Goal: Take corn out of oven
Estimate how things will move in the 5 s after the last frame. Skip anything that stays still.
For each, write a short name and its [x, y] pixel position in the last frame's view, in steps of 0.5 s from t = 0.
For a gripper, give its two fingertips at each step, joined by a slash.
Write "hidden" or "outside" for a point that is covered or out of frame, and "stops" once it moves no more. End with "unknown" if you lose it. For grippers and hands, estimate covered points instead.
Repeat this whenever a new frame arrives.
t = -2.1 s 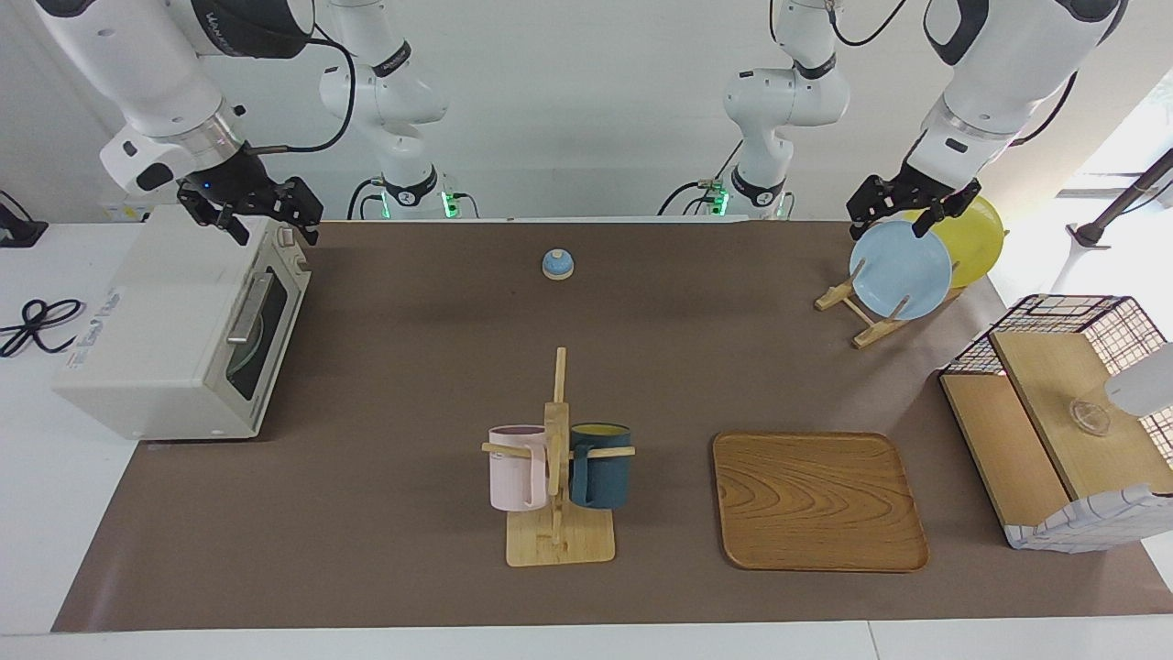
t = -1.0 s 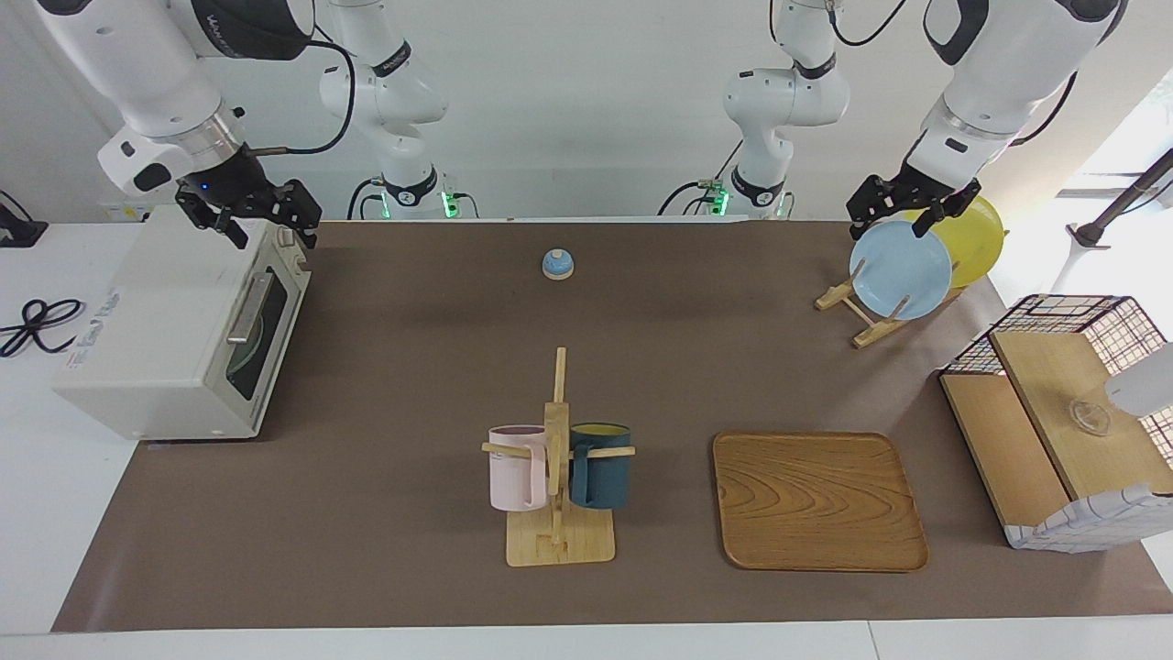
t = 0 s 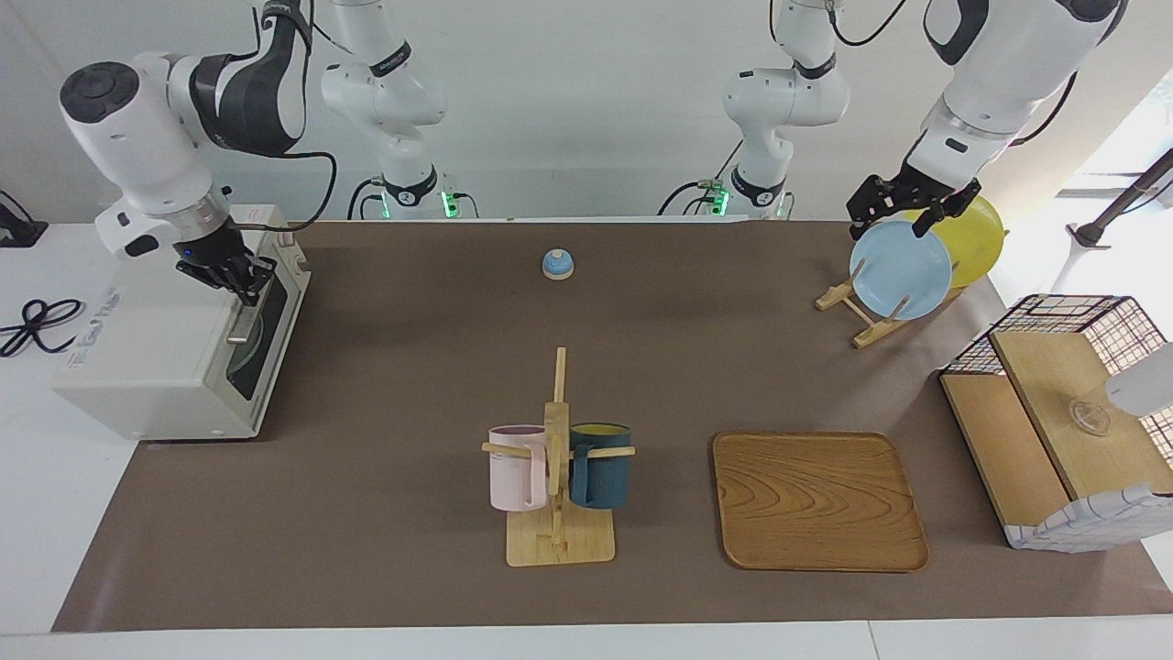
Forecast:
oven door with glass window: [264, 337] [264, 337] [264, 337] [264, 337] [266, 337] [289, 340] [307, 349] [316, 355] stops
pale green plate: hidden hidden hidden hidden hidden [235, 337] [243, 339] [251, 341] [256, 343] stops
yellow corn cob: hidden hidden hidden hidden hidden [227, 334] [237, 334] [247, 335] [255, 336] stops
robot's right gripper: [250, 301]/[251, 301] [251, 308]/[251, 308] [255, 309]/[255, 309] [260, 310]/[260, 310] [282, 316]/[282, 316] [320, 335]/[320, 335] [349, 359]/[349, 359] [361, 369]/[361, 369] [371, 376]/[372, 376] [385, 376]/[385, 376] [352, 351]/[368, 350]

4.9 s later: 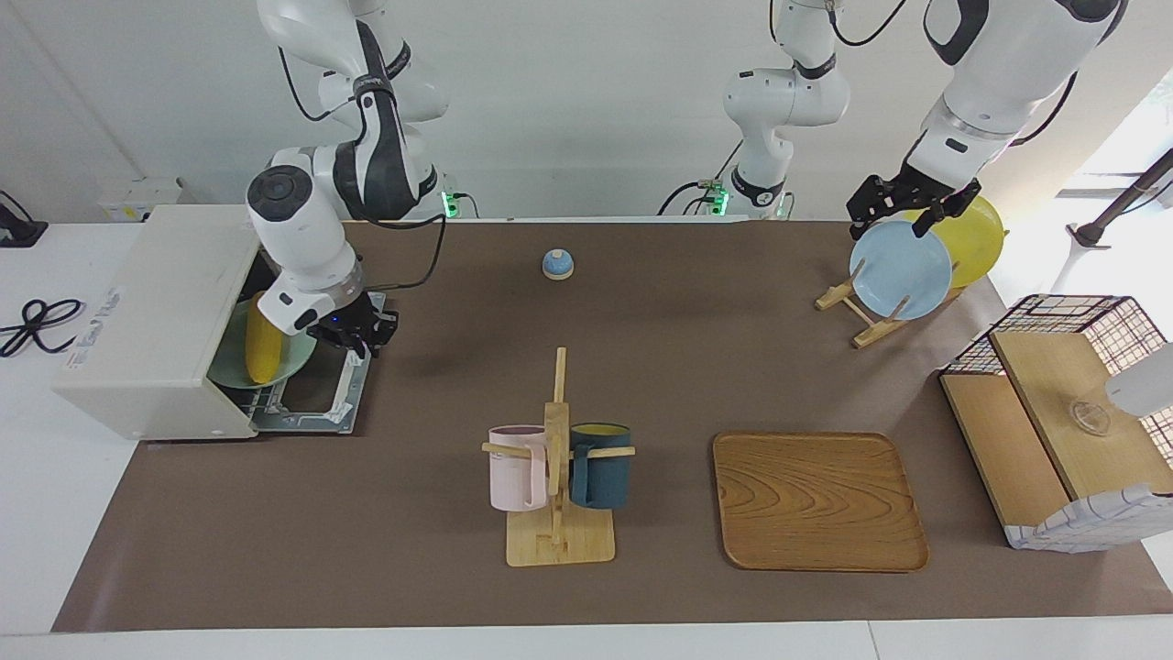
pale green plate: [262, 343] [262, 343] [264, 343] [286, 344] [408, 349] [496, 352] [545, 362] [559, 365] stops
yellow corn cob: [264, 337] [264, 337] [266, 338] [289, 340] [394, 345] [479, 354] [531, 362] [566, 360] stops
robot's left gripper: [859, 235]/[918, 232] [859, 235]/[918, 232] [859, 235]/[918, 232] [859, 235]/[918, 232] [859, 235]/[918, 232] [859, 235]/[918, 232] [859, 235]/[918, 232] [864, 237]/[923, 233] [854, 250]/[912, 245] [760, 274]/[815, 268] [654, 323]/[705, 317]
robot's right gripper: [366, 356]/[374, 356] [298, 339]/[342, 339] [315, 343]/[340, 343] [340, 337]/[342, 337] [459, 331]/[460, 331] [566, 351]/[568, 351] [597, 355]/[598, 355] [596, 358]/[614, 359] [510, 354]/[510, 354] [425, 369]/[426, 369] [383, 367]/[383, 367]

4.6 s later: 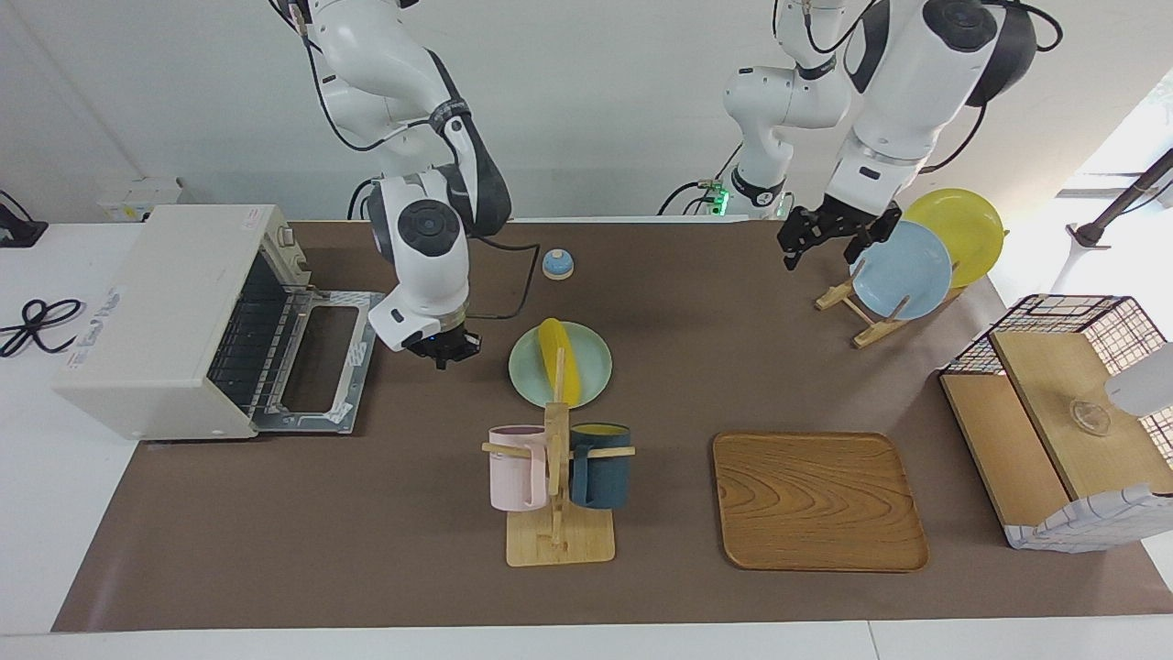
oven door with glass window: [321, 361] [321, 361] [319, 359] [306, 348] [286, 340] [265, 337] stops
yellow corn cob: [559, 363] [558, 363] [557, 363] [558, 364] [559, 365] [559, 365] [560, 365] [561, 367] [665, 388] [791, 425] [850, 477]
robot's left gripper: [745, 278]/[799, 273] [640, 331]/[691, 325] [583, 358]/[632, 355] [546, 359]/[594, 361] [539, 358]/[586, 361] [535, 357]/[581, 360] [535, 356]/[575, 359] [553, 362]/[579, 363] [663, 370]/[692, 366] [822, 421]/[850, 414] [831, 490]/[859, 484]
robot's right gripper: [418, 368]/[418, 368] [380, 367]/[380, 367] [370, 366]/[371, 366] [339, 336]/[339, 336] [267, 309]/[268, 309] [256, 301]/[256, 301] [282, 277]/[283, 277] [289, 267]/[324, 264] [276, 272]/[341, 267] [270, 269]/[336, 264] [268, 267]/[334, 263]

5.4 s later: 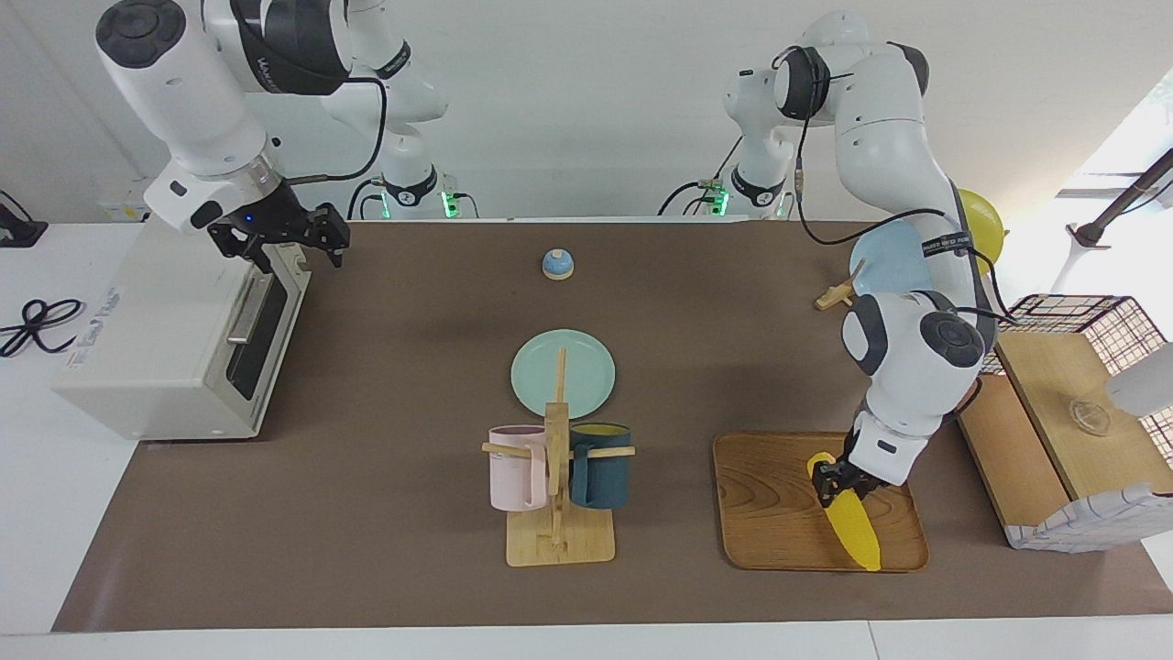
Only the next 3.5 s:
robot's left gripper: [828, 503]/[857, 498] [816, 501]/[867, 493] [863, 447]/[915, 437] [897, 325]/[953, 316] [876, 257]/[930, 250] [860, 254]/[916, 249] [864, 253]/[920, 248] [868, 255]/[925, 250]

